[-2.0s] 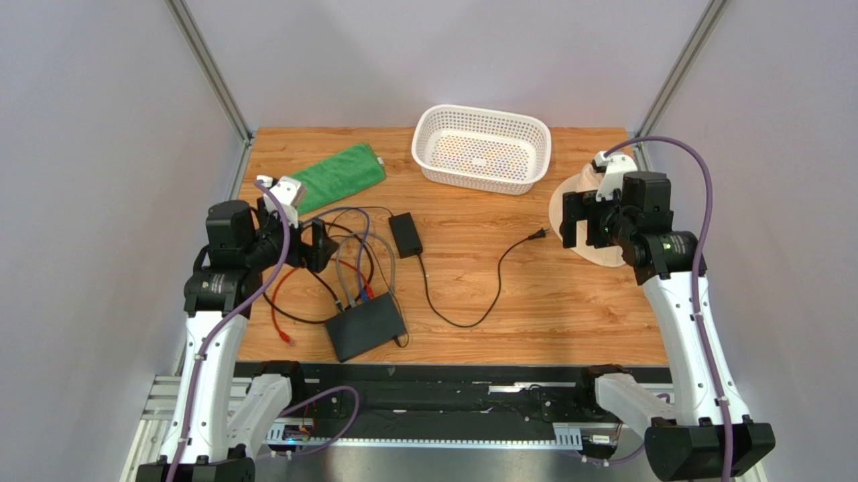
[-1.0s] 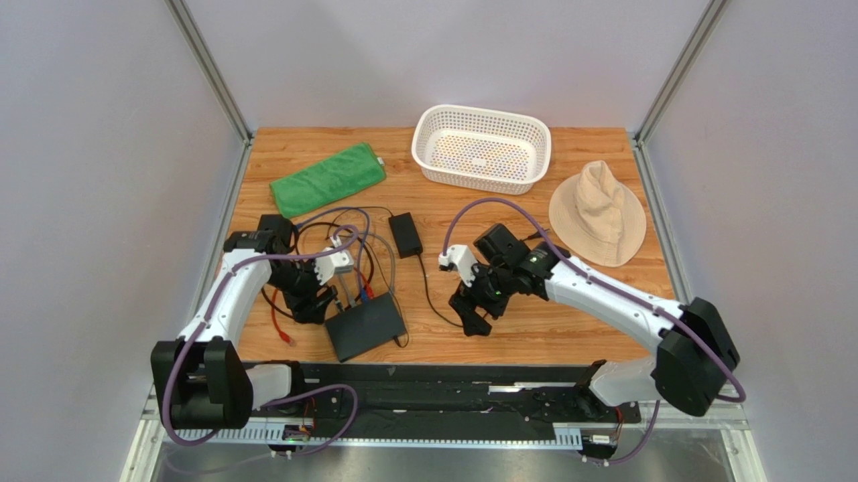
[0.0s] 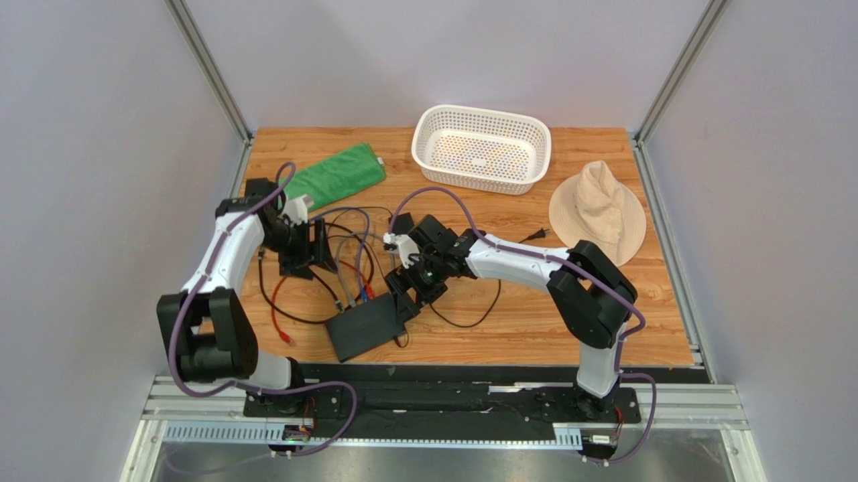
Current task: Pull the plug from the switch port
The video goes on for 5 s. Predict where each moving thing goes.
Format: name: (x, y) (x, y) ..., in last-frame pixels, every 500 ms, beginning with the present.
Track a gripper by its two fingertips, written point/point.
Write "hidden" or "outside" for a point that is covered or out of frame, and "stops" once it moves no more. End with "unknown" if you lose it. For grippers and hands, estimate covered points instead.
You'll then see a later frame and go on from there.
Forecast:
black network switch: (365, 327) (365, 327) (375, 329) (413, 320) (444, 299) (444, 299) (447, 304) stops
red ethernet cable: (315, 293) (315, 293) (320, 295) (352, 296) (377, 285) (377, 285) (376, 303) (377, 329) stops
blue ethernet cable: (346, 238) (346, 238) (346, 238) (364, 239) (379, 233) (379, 233) (374, 236) (365, 245) stops
black ethernet cable: (318, 273) (318, 273) (323, 274) (346, 275) (366, 268) (366, 268) (361, 290) (361, 317) stops
grey ethernet cable: (365, 264) (365, 264) (370, 265) (388, 263) (408, 257) (408, 257) (398, 267) (385, 280) stops
black power adapter with cord: (405, 234) (405, 234) (405, 234) (413, 229) (432, 217) stops
robot's left gripper: (314, 277)/(337, 270) (320, 323)/(345, 307) (336, 334)/(367, 319) (387, 317)/(416, 306) (406, 276)/(419, 279) (404, 293)/(404, 293) (416, 315)/(416, 315) (422, 325)/(422, 325) (408, 294)/(415, 310) (412, 208)/(426, 226) (417, 273)/(425, 280)
robot's right gripper: (399, 321)/(418, 306) (399, 317)/(419, 306) (400, 310)/(421, 297) (436, 299)/(458, 281) (468, 316)/(484, 305) (481, 308)/(483, 307) (479, 303)/(481, 302) (470, 285)/(473, 284) (475, 261)/(498, 244) (484, 252)/(504, 235) (489, 278)/(497, 260)

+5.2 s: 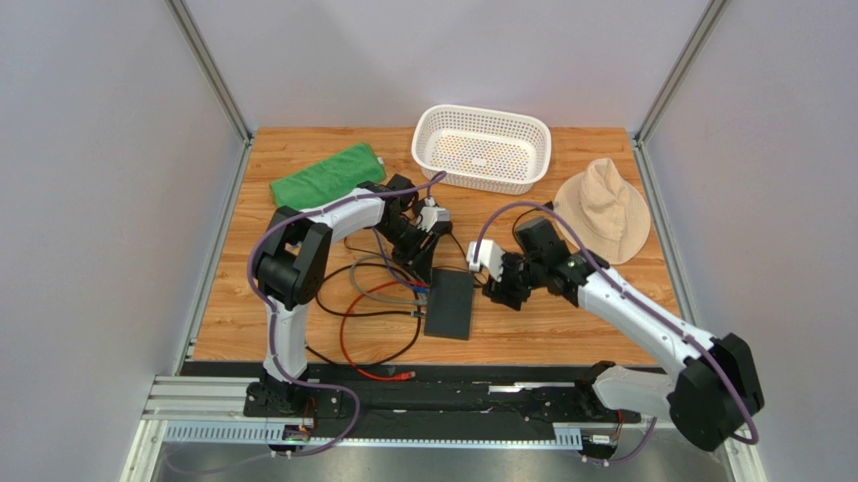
robot's left gripper: (423, 280)/(431, 284) (440, 281)/(443, 281) (442, 282)/(446, 283) (446, 289)/(450, 289) stops
robot's right gripper: (492, 300)/(496, 278) (481, 308)/(485, 286) (471, 300)/(477, 284) (480, 293)/(484, 277) (480, 296)/(480, 280) (478, 293)/(478, 282) (477, 290)/(477, 285) (477, 290)/(477, 290) stops

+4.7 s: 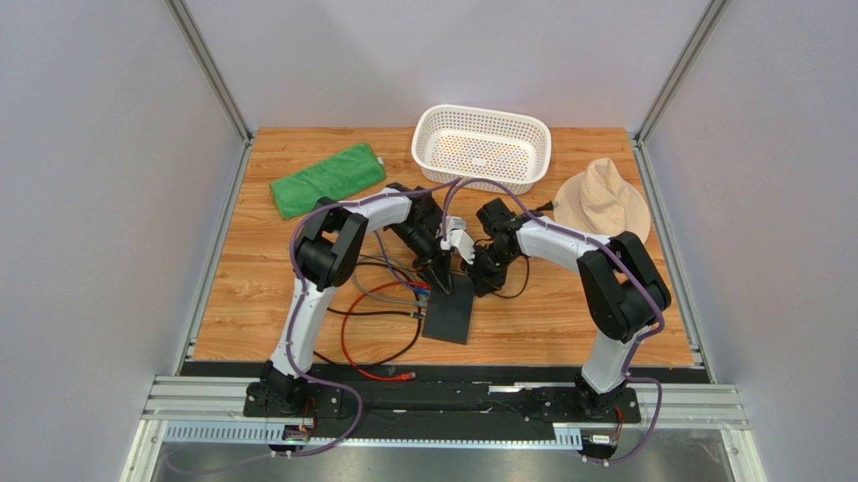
black network switch: (449, 308) (449, 308) (449, 308) (456, 305) (453, 291) (444, 277) (444, 277) (441, 281) (444, 285) stops
red ethernet cable: (378, 329) (378, 329) (378, 329) (385, 326) (387, 311) (382, 289) stops
blue ethernet cable: (365, 246) (365, 246) (365, 246) (369, 244) (373, 235) (374, 225) stops
black ethernet cable: (362, 317) (362, 317) (362, 317) (369, 312) (369, 295) (361, 272) (361, 270) (358, 263) (361, 260) stops
grey ethernet cable: (385, 280) (385, 280) (385, 280) (392, 275) (396, 258) (397, 242) stops
robot's right gripper: (480, 294)/(480, 293) (481, 294)/(481, 293) (480, 294)/(480, 293) (484, 295)/(484, 295) (490, 288)/(491, 288) (478, 271)/(479, 271) (476, 275)/(477, 275) (473, 286)/(473, 286) (478, 289)/(478, 289) (479, 297)/(480, 297) (485, 306)/(485, 306)

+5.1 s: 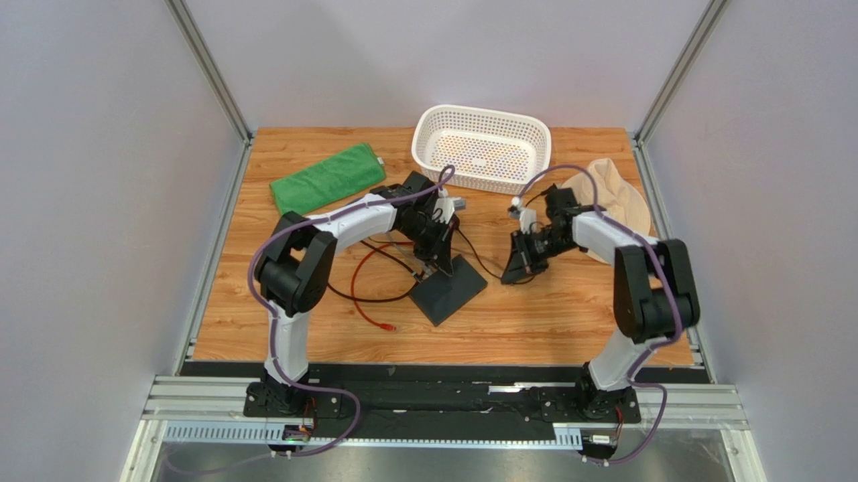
red ethernet cable: (383, 284) (383, 284) (383, 284) (377, 302) (388, 328) stops
blue ethernet cable: (374, 225) (374, 225) (374, 225) (369, 228) (352, 248) stops
black ethernet cable: (366, 260) (366, 260) (366, 260) (365, 277) (369, 312) stops
grey ethernet cable: (401, 244) (401, 244) (401, 244) (394, 255) (377, 278) stops
robot's left gripper: (451, 273)/(451, 273) (402, 275)/(408, 279) (399, 278)/(401, 280) (419, 299)/(420, 301) (428, 322)/(428, 323) (423, 251)/(428, 258) (404, 237)/(419, 249) (367, 216)/(388, 223) (364, 240)/(386, 240) (387, 247)/(401, 249) (407, 270)/(418, 274)
robot's right gripper: (504, 281)/(504, 281) (507, 222)/(537, 214) (498, 289)/(498, 289) (475, 291)/(475, 291) (469, 282)/(470, 282) (505, 197)/(524, 186) (472, 228)/(494, 206) (439, 264)/(454, 241) (440, 279)/(447, 268) (442, 282)/(445, 279) (443, 283)/(446, 280)

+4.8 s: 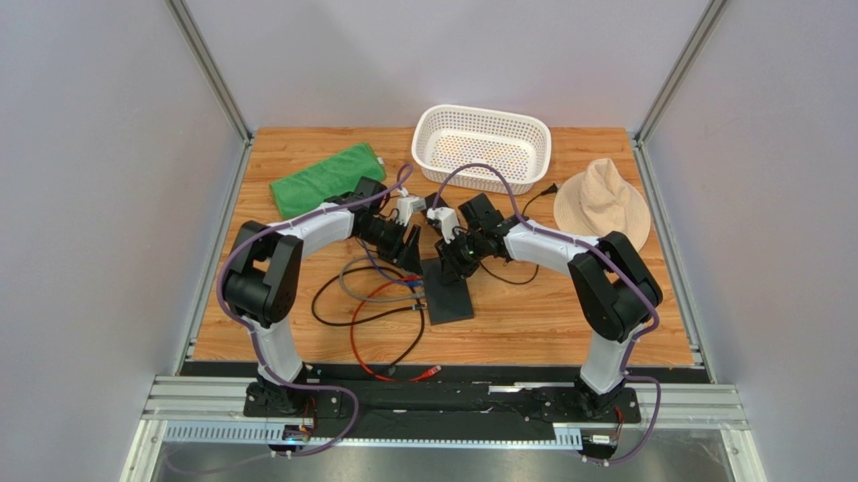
black ethernet cable: (369, 313) (370, 313) (370, 313) (370, 313) (371, 314) (373, 316) (377, 322) (379, 324) stops
grey ethernet cable: (377, 278) (381, 277) (381, 277) (382, 277) (385, 276) (387, 277) (389, 284) (389, 287) (390, 288) (388, 292) (386, 302)
robot's left gripper: (411, 268)/(422, 273) (414, 273)/(422, 274) (416, 273)/(423, 274) (418, 272)/(423, 274) (422, 274)/(427, 276) (429, 279)/(434, 280) (432, 285)/(435, 285) (434, 287)/(434, 287) (435, 286)/(435, 286) (432, 290)/(432, 290) (426, 293)/(426, 293)

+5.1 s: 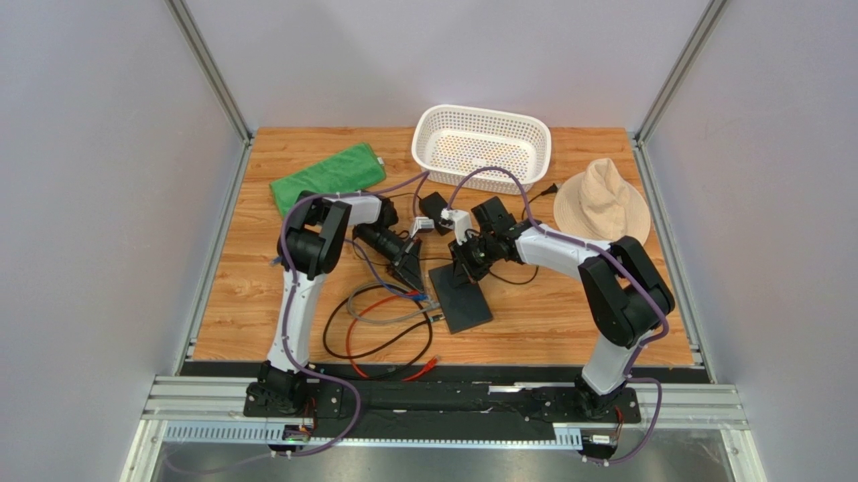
red ethernet cable: (386, 336) (383, 308) (384, 295) (385, 293) (384, 292) (382, 285) (382, 286) (382, 287) (382, 287) (388, 284) (389, 284)
blue ethernet cable: (350, 262) (355, 248) (359, 239) stops
grey ethernet cable: (386, 304) (382, 290) (380, 286) (379, 285) (379, 285) (378, 281) (378, 281) (378, 281) (379, 281) (389, 276) (390, 276)
robot's left gripper: (423, 291)/(423, 291) (401, 246)/(401, 246) (379, 208)/(385, 213) (397, 218)/(405, 229) (389, 275)/(398, 279) (363, 228)/(375, 234) (381, 194)/(391, 202) (413, 276)/(415, 277) (434, 282)/(436, 283) (438, 269)/(445, 271) (438, 277)/(443, 278)
robot's right gripper: (454, 284)/(455, 283) (454, 283)/(454, 283) (453, 281)/(453, 281) (453, 281)/(453, 281) (453, 281)/(453, 281) (453, 281)/(453, 281) (454, 281)/(455, 281) (458, 270)/(458, 270) (469, 262)/(469, 262) (479, 276)/(479, 275) (478, 289)/(478, 288)

